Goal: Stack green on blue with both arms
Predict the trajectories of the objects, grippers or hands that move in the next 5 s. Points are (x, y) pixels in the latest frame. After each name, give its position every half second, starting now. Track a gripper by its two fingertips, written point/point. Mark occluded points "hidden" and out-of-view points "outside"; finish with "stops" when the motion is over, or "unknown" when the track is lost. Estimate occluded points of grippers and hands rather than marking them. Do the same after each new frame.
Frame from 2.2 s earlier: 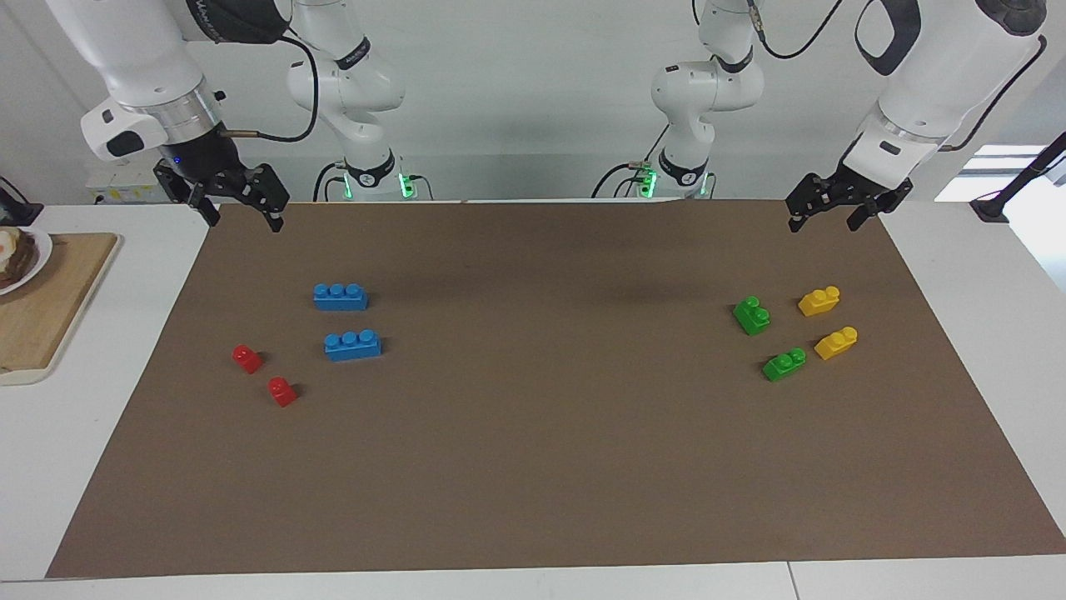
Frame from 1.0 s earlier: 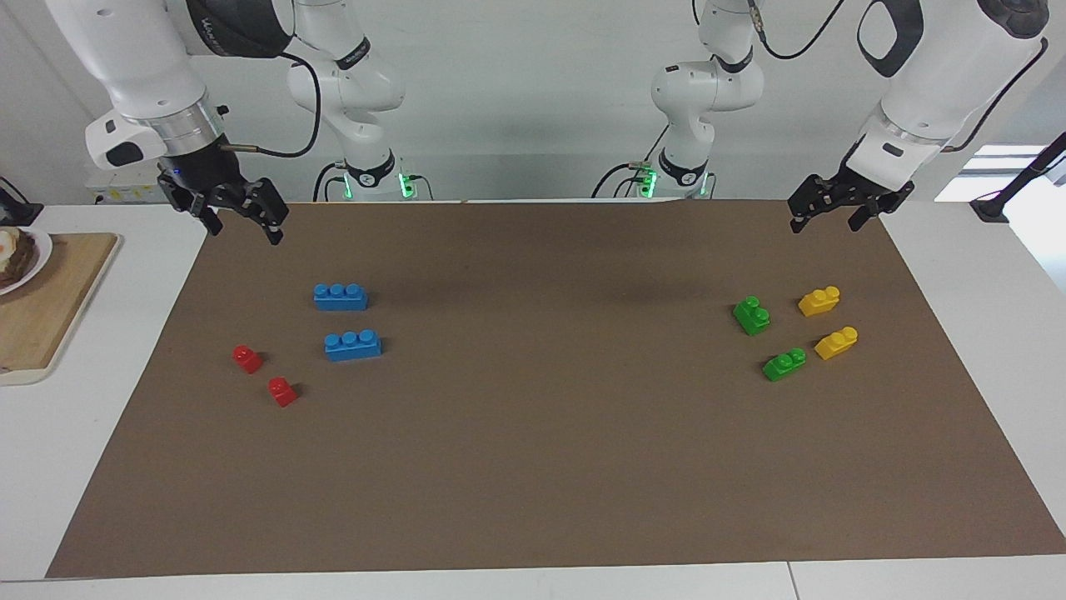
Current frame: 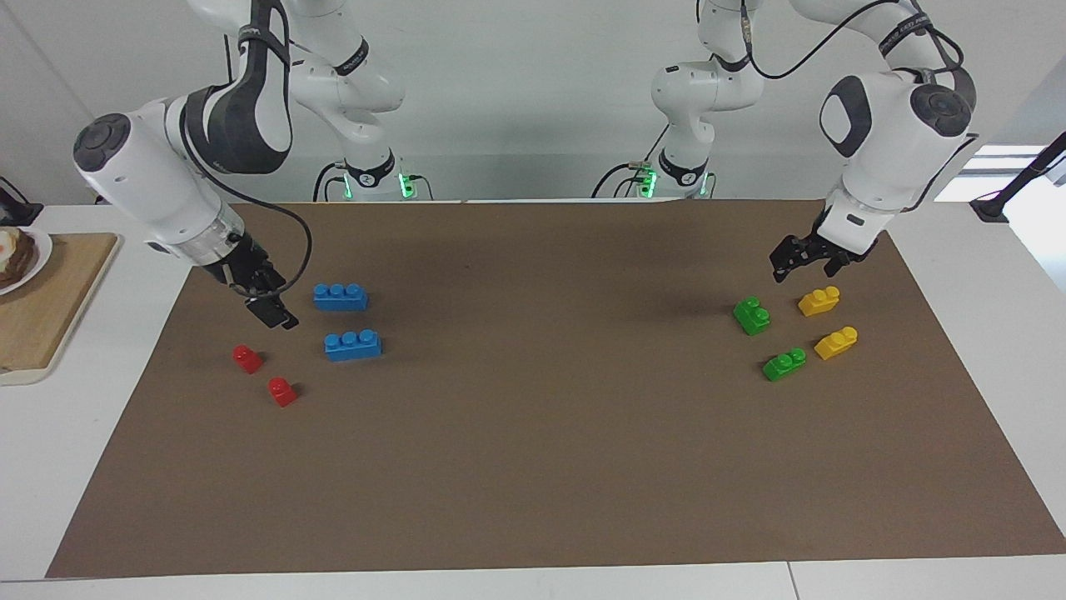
long blue brick: (353, 345) (353, 345) (353, 345) (353, 345) (353, 345) (353, 346) (352, 350) (392, 355) (507, 352) (563, 348) (569, 351)
green brick: (751, 315) (751, 315) (751, 315) (751, 315) (753, 315) (756, 315) (763, 313) (749, 311) (731, 309) (696, 308) (665, 313)
robot's left gripper: (782, 277)/(829, 272) (755, 300)/(796, 292) (743, 309)/(781, 298) (738, 313)/(772, 304) (738, 314)/(761, 307) (742, 315)/(754, 310) (750, 314)/(762, 307) (734, 315)/(742, 305) (722, 318)/(724, 305) (693, 318)/(688, 304) (657, 322)/(648, 309)
robot's right gripper: (281, 287)/(293, 324) (311, 314)/(316, 353) (328, 323)/(330, 361) (338, 331)/(342, 367) (338, 335)/(340, 371) (338, 346)/(338, 367) (335, 355)/(334, 368) (371, 361)/(371, 376) (488, 355)/(489, 370) (543, 350)/(543, 364) (561, 355)/(560, 369)

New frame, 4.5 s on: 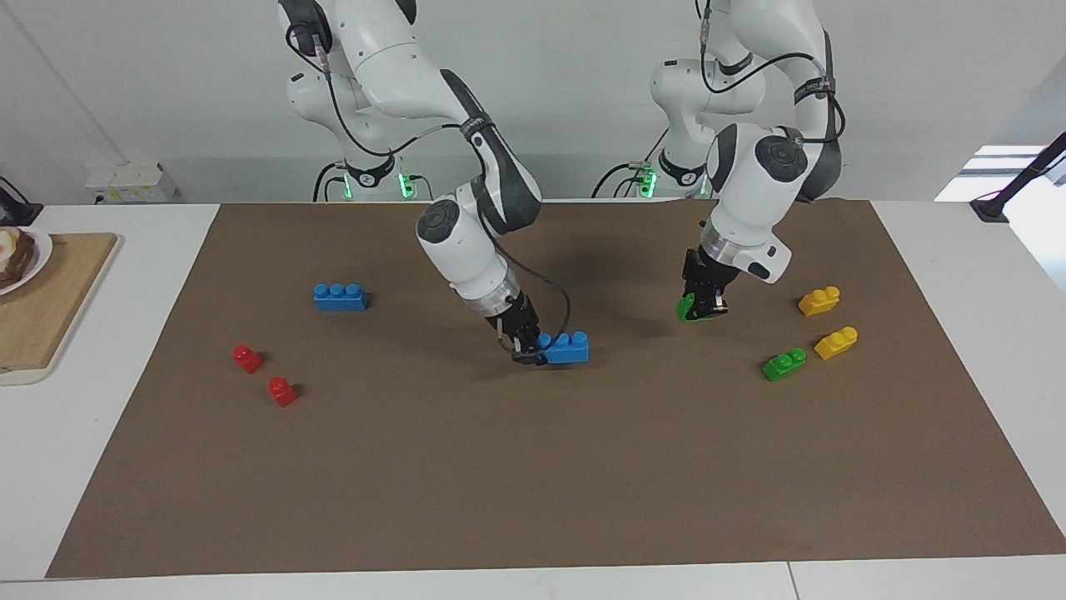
green brick: (696, 308) (665, 313) (634, 317) (605, 322) (601, 335) (596, 335) (594, 337) (591, 338) stops
robot's left gripper: (693, 318)/(688, 304) (657, 322)/(648, 309) (625, 323)/(617, 310) (597, 333)/(591, 320) (594, 346)/(589, 333) (588, 348)/(584, 336) (586, 349)/(583, 336) (583, 350)/(582, 338) (581, 351)/(580, 339) (581, 354)/(580, 341) (588, 361)/(586, 329)
robot's right gripper: (543, 350)/(543, 364) (561, 355)/(560, 369) stops

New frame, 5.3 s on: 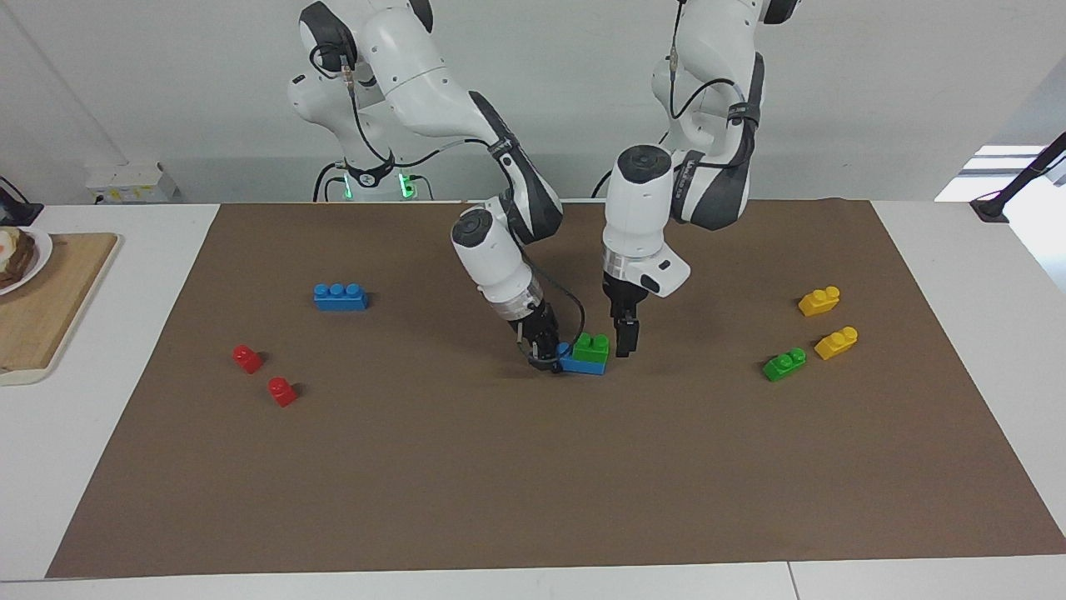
robot's left gripper: (623, 355)/(617, 319) (699, 325)/(702, 286) (758, 291)/(777, 255) (793, 274)/(824, 246) (773, 273)/(808, 248) (769, 257)/(816, 246) (777, 246)/(827, 239) (781, 254)/(832, 247) (782, 250)/(833, 243) (785, 250)/(836, 242) (793, 240)/(845, 233)
robot's right gripper: (560, 355)/(559, 372) (554, 350)/(550, 380) (516, 347)/(512, 384) (427, 331)/(438, 366) (322, 299)/(354, 322) (260, 235)/(310, 243) (245, 215)/(303, 221) (237, 215)/(293, 222) stops

